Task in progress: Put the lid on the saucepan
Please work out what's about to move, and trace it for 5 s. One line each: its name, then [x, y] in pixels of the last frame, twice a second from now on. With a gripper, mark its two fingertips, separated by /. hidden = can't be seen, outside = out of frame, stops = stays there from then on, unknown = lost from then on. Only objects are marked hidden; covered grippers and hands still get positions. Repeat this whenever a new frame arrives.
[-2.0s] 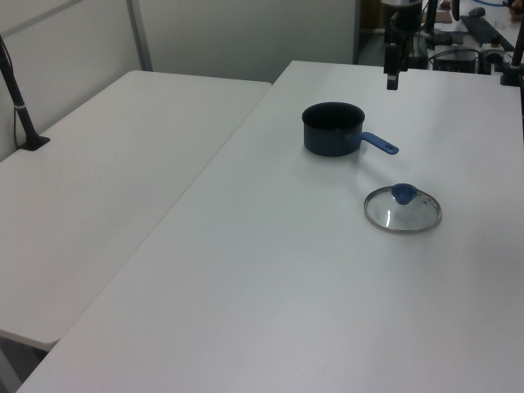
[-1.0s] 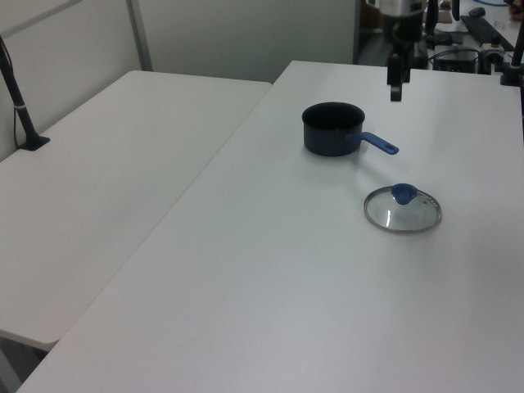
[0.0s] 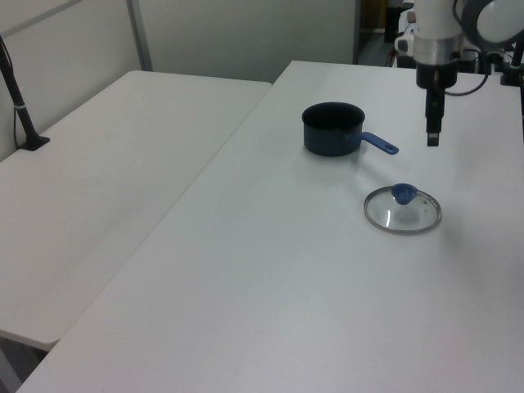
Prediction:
glass lid with blue knob: [403, 208] [403, 208] [403, 208] [403, 208] [403, 208] [403, 208] [403, 208] [403, 208] [401, 207] [396, 199] [395, 182]
gripper: [434, 125]/[433, 146] [421, 155]/[421, 177] [415, 167]/[415, 189] [413, 182]/[413, 204] [408, 182]/[407, 204] [408, 184]/[407, 204] [408, 186]/[408, 206] [408, 189]/[408, 206] [407, 190]/[407, 206] [402, 182]/[402, 198] [402, 162]/[401, 178]

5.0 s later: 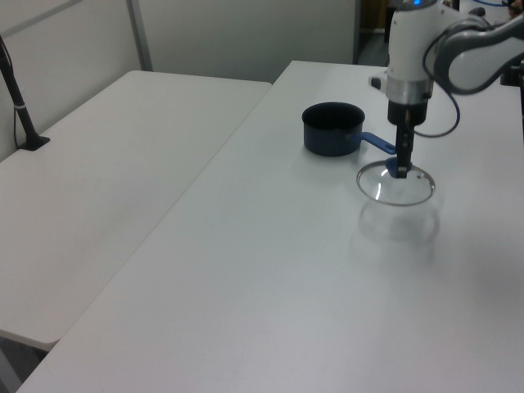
glass lid with blue knob: [395, 182] [393, 145] [375, 128] [360, 114] [355, 109] [349, 108] [338, 105] [332, 103] [332, 107] [332, 112] [332, 113]
gripper: [402, 163]/[401, 178] [400, 128]/[399, 142] [383, 109]/[379, 122] [368, 94]/[360, 105] [365, 95]/[356, 105] [360, 93]/[351, 103] [347, 88]/[336, 97] [344, 89]/[332, 98] [344, 94]/[332, 103] [343, 99]/[332, 108] [343, 100]/[331, 108]

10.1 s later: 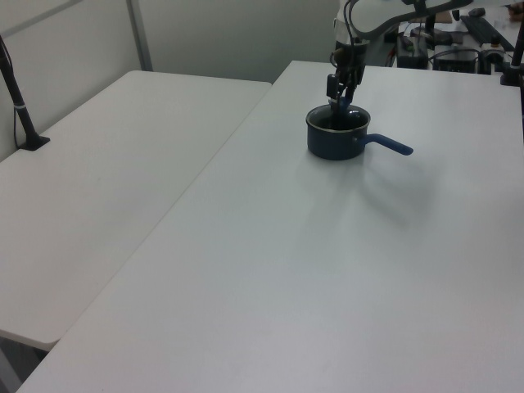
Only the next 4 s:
gripper: [347, 104]/[335, 111] [348, 105]/[335, 113] [352, 105]/[336, 116] [353, 101]/[337, 111] [354, 93]/[337, 104] [354, 85]/[337, 97] [376, 65]/[362, 77] [394, 58]/[382, 73] [395, 59]/[385, 74]

